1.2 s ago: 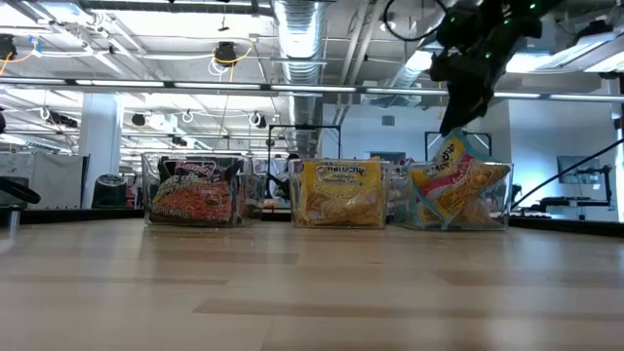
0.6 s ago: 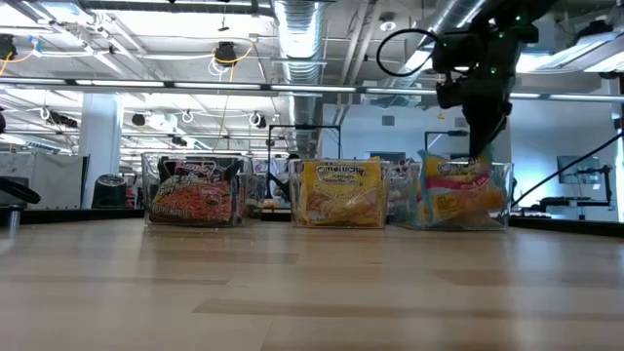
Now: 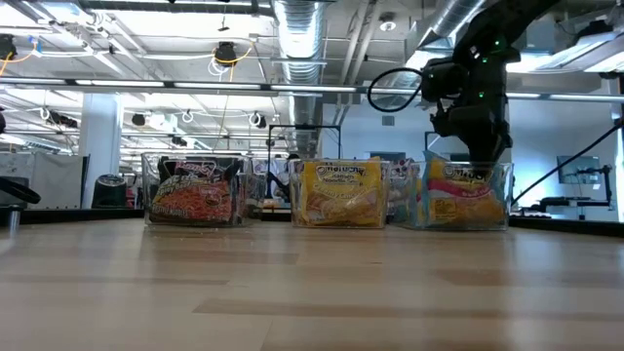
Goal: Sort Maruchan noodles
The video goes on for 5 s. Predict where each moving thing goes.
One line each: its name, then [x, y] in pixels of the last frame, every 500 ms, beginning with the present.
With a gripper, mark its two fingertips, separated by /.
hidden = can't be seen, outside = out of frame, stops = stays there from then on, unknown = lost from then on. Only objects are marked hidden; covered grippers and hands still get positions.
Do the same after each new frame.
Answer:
robot's left gripper: outside [229, 2]/outside [229, 2]/outside [220, 4]/outside [212, 3]/outside outside [179, 44]/[180, 34] [179, 103]/[180, 96] [174, 132]/[172, 126] [172, 138]/[170, 131] [173, 136]/[170, 133]
robot's right gripper: [475, 180]/[477, 182] [465, 161]/[468, 162] [472, 157]/[475, 159] [482, 173]/[485, 175] [473, 148]/[476, 150] [444, 66]/[444, 70] [437, 31]/[436, 38] [435, 20]/[435, 28] [438, 1]/[437, 10] outside [489, 35]/[488, 41]

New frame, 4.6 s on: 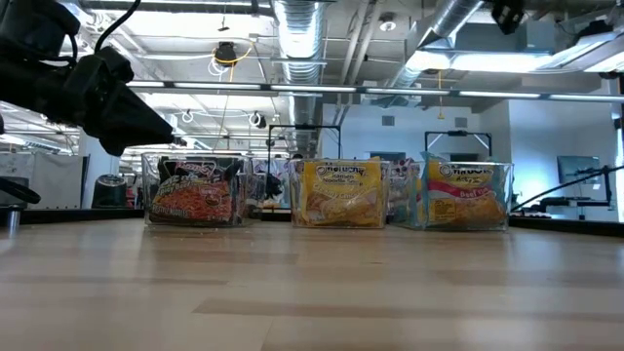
robot's left gripper: [172, 138]/[170, 131] [173, 136]/[169, 133] [173, 135]/[169, 134] [173, 135]/[169, 134] [173, 132]/[169, 131] [170, 109]/[165, 106] [169, 100]/[163, 96] stops
robot's right gripper: outside [491, 50]/[491, 55] [482, 100]/[482, 105] [480, 115]/[479, 120] [480, 116]/[479, 122] [501, 91]/[495, 98] [513, 84]/[505, 91] stops

